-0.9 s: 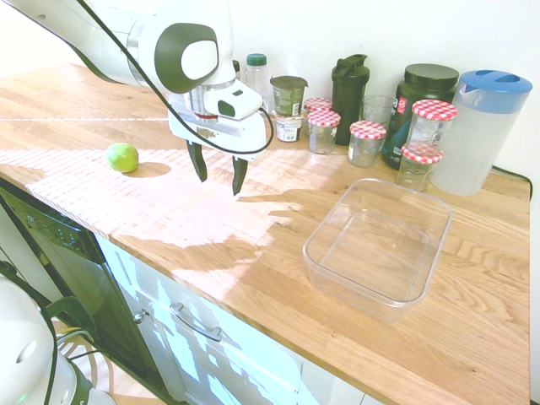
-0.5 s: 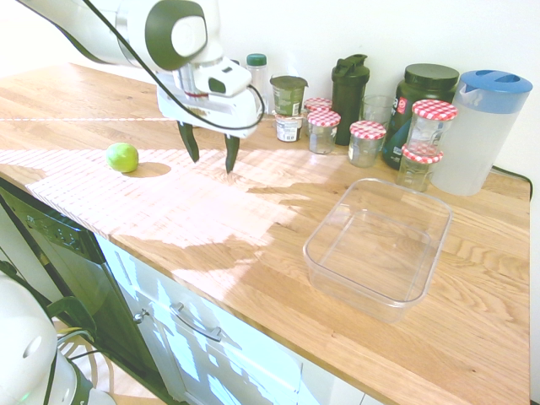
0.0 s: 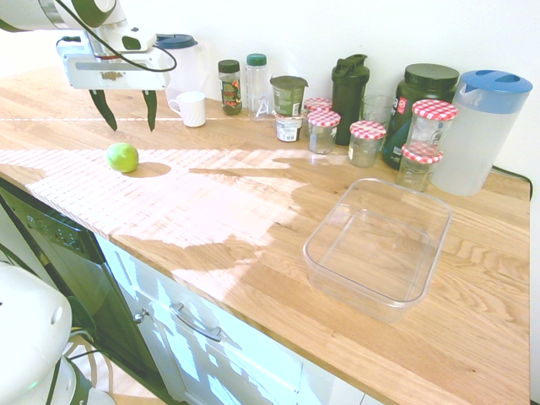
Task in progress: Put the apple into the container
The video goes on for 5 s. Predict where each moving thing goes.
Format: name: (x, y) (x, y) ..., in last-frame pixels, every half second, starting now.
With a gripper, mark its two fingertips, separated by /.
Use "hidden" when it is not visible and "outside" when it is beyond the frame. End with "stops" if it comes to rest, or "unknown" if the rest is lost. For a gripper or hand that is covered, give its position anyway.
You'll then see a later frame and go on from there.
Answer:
green apple: (122, 158) (121, 157) (119, 157) (117, 157) (114, 161) (137, 156) (212, 134) (286, 112) (355, 169) (378, 217) (381, 229)
gripper: (154, 126)/(119, 125) (145, 137)/(110, 143) (141, 156)/(105, 161) (136, 158)/(100, 164) (132, 162)/(97, 168) (132, 164)/(102, 169) (180, 101)/(151, 103) (312, 121)/(282, 115) (384, 190)/(351, 174) (397, 231)/(366, 213) (400, 237)/(368, 219)

